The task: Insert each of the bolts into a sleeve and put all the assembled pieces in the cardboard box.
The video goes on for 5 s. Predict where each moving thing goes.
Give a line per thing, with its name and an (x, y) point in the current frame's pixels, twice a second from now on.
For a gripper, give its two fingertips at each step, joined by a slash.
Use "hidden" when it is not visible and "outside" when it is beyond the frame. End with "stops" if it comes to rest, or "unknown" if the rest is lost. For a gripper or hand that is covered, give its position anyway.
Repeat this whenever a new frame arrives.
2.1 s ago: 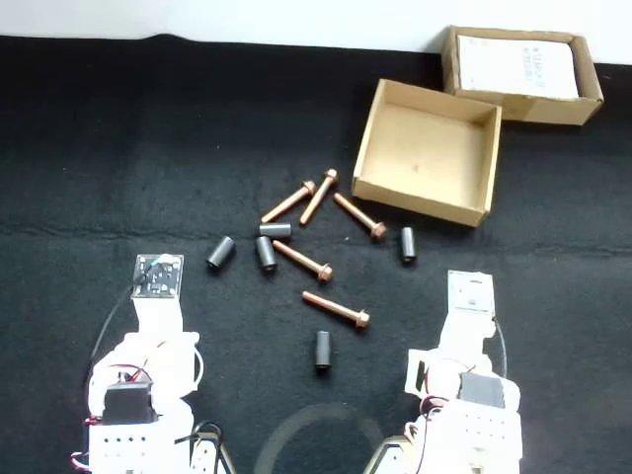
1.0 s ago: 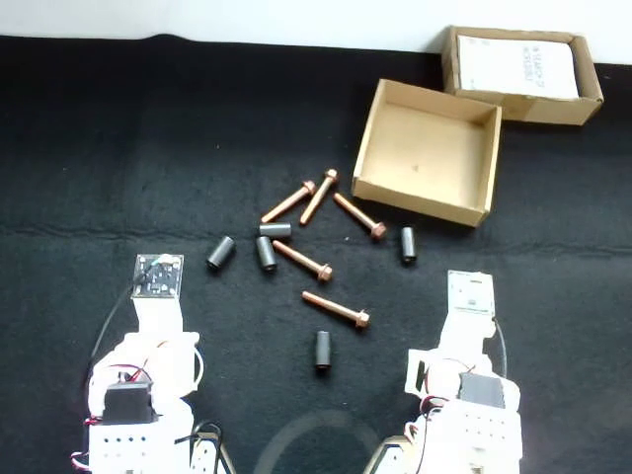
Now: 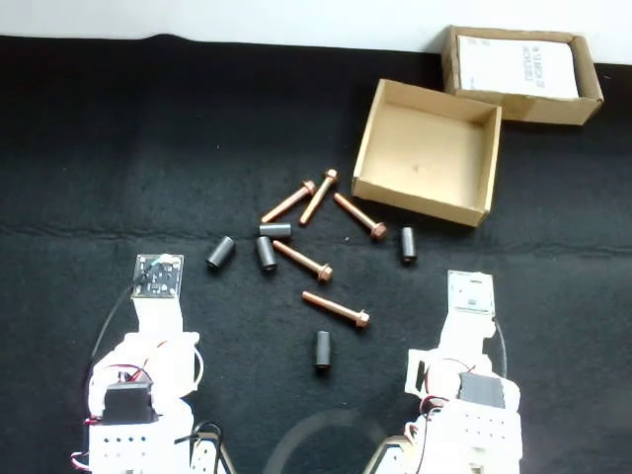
black sleeve: (323, 351) (323, 351) (323, 351) (323, 351) (320, 350) (312, 349) (303, 348) stops
left gripper: (167, 334)/(175, 334) (163, 321)/(171, 321) (155, 310)/(163, 310) (145, 306)/(153, 306) (147, 299)/(161, 299) (167, 287)/(196, 290) (187, 275)/(231, 280) (196, 269)/(242, 275) (197, 267)/(238, 273) (202, 267)/(241, 271) (207, 269)/(244, 274)
right gripper: (443, 353)/(451, 354) (443, 353)/(451, 354) (443, 353)/(451, 354) (443, 353)/(451, 354) (439, 339)/(451, 340) (429, 305)/(450, 305) (419, 270)/(449, 270) (410, 245)/(443, 245) (401, 225)/(433, 227) (394, 228)/(424, 229) (396, 242)/(419, 242)

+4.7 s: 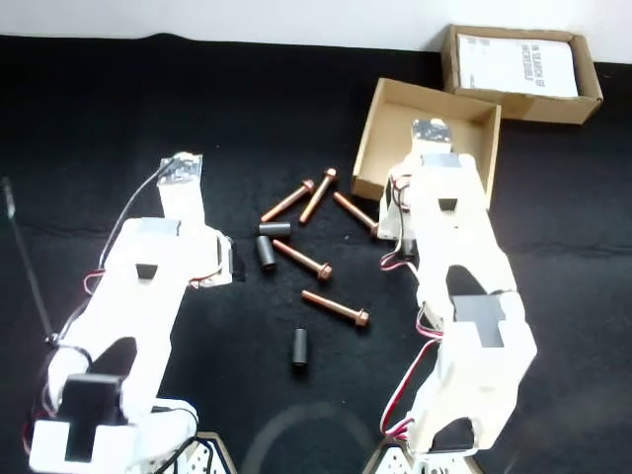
black sleeve: (408, 244) (408, 244) hidden hidden hidden hidden hidden (538, 297) (555, 334) (550, 336) (550, 336)
left gripper: (206, 269)/(243, 275) (207, 269)/(244, 274) (207, 269)/(243, 273) (207, 269)/(242, 273) (206, 269)/(242, 273) (199, 273)/(233, 301) (226, 270)/(248, 308) (280, 292)/(280, 333) (307, 294)/(293, 332) (337, 297)/(322, 332) (348, 301)/(335, 332)
right gripper: (393, 237)/(422, 238) (398, 245)/(418, 245) (402, 224)/(420, 225) (406, 204)/(423, 205) (418, 171)/(434, 173) (446, 163)/(466, 166) (489, 233)/(512, 238) (527, 291)/(549, 301) (545, 327)/(565, 339) (540, 329)/(560, 341) (540, 329)/(560, 341)

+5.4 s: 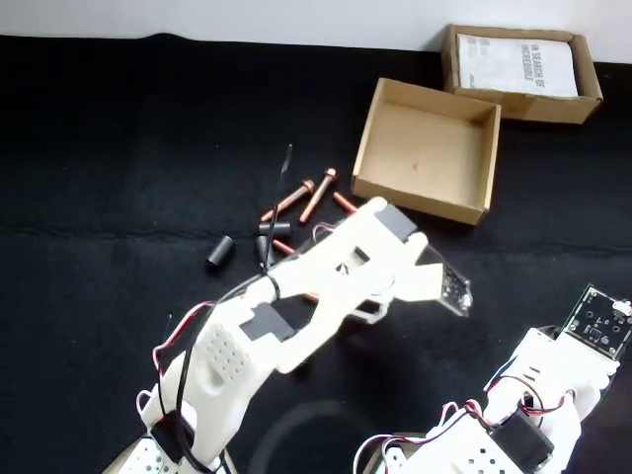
black sleeve: (550, 336) (550, 335) (539, 327) (497, 291) (475, 262) (425, 252) (391, 243) (390, 228) (391, 228) (391, 228) hidden
copper bolt: (337, 308) (341, 303) (352, 287) hidden (323, 197) (263, 206) (257, 233) (286, 200) (340, 186) (376, 175) (382, 170)
left gripper: (357, 303)/(345, 333) (360, 303)/(355, 316) (373, 268)/(374, 279) (364, 205)/(376, 214) (318, 178)/(335, 182) (254, 184)/(272, 186) (247, 212)/(266, 215) (278, 185)/(298, 192) (338, 167)/(360, 181) (376, 154)/(399, 173) (380, 149)/(405, 168)
right gripper: (540, 329)/(560, 341) (540, 328)/(560, 340) (529, 320)/(549, 330) (486, 282)/(509, 288) (460, 249)/(487, 256) (409, 242)/(435, 247) (375, 234)/(402, 238) (374, 218)/(400, 221) (375, 219)/(401, 222) (372, 222)/(397, 224) (363, 228)/(388, 229)

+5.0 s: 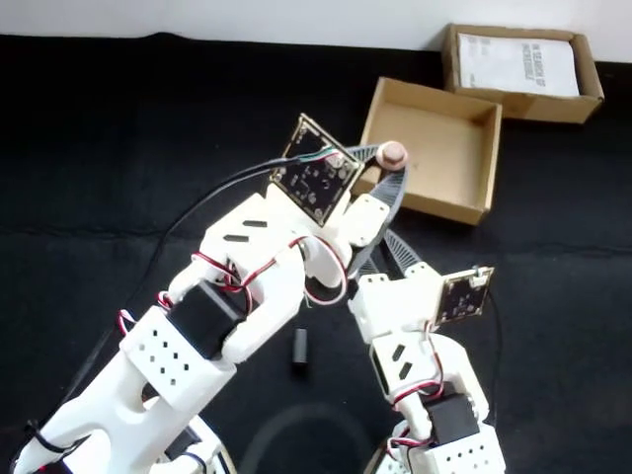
black sleeve: hidden hidden hidden hidden (376, 235) (419, 231) (453, 223) (486, 193) (511, 158) hidden hidden
copper bolt: (382, 170) (381, 190) (379, 202) (372, 220) (374, 228) (419, 227) (454, 218) (487, 188) (507, 151) (499, 146) hidden
left gripper: (380, 149)/(405, 168) (376, 172)/(398, 189) (372, 188)/(393, 203) (350, 201)/(391, 231) (340, 190)/(397, 229) (255, 192)/(277, 205) (187, 225)/(195, 226) (156, 254)/(163, 254) (162, 254)/(169, 254) stops
right gripper: (363, 228)/(388, 229) (363, 230)/(389, 232) (363, 230)/(389, 232) (363, 230)/(389, 232) (364, 232)/(390, 234) (405, 224)/(432, 228) (437, 211)/(467, 218) (470, 179)/(500, 189) (491, 145)/(519, 157) (481, 148)/(505, 157) (475, 154)/(495, 160)

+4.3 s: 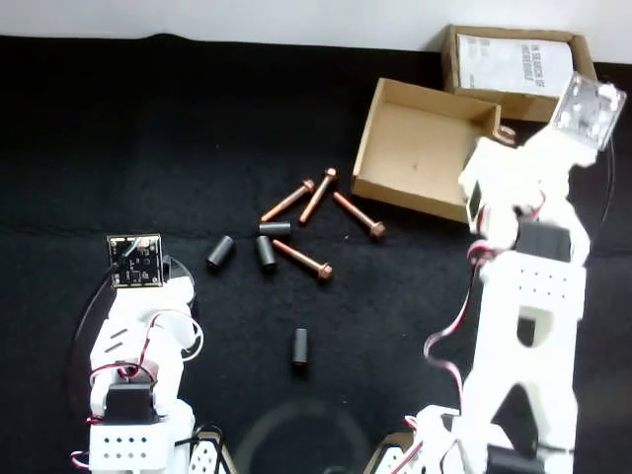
copper bolt: (499, 146) hidden hidden hidden hidden hidden hidden hidden (429, 180) stops
right gripper: (484, 146)/(509, 155) (477, 151)/(499, 159) (471, 157)/(490, 162) (464, 162)/(484, 166) (457, 166)/(481, 171) (450, 171)/(478, 175) (423, 159)/(454, 161) (365, 184)/(396, 176) (303, 236)/(311, 207) (284, 246)/(285, 213) (277, 246)/(277, 214)

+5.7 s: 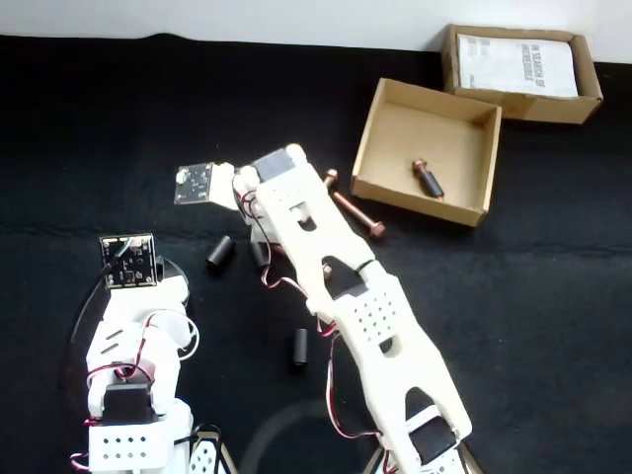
black sleeve: hidden hidden hidden hidden hidden hidden hidden hidden hidden (551, 116) (612, 219)
copper bolt: hidden (289, 223) hidden hidden hidden (297, 242) stops
copper bolt: (319, 196) (332, 204) (332, 204) (332, 204) (332, 204) (332, 204) hidden hidden (332, 204) stops
left gripper: (156, 258)/(163, 258) (156, 258)/(163, 258) (156, 258)/(163, 258) (156, 258)/(163, 258) (156, 258)/(163, 258) (156, 258)/(163, 258) (156, 258)/(163, 258) (156, 258)/(163, 258) (156, 262)/(163, 262) (161, 283)/(167, 283) (166, 302)/(173, 304)
right gripper: (273, 246)/(273, 215) (271, 236)/(273, 208) (273, 240)/(271, 213) (275, 242)/(271, 217) (275, 239)/(273, 219) (276, 236)/(275, 220) (280, 226)/(279, 211) (311, 186)/(317, 173) (411, 107)/(429, 101) (537, 120)/(564, 126) (596, 216)/(626, 228)

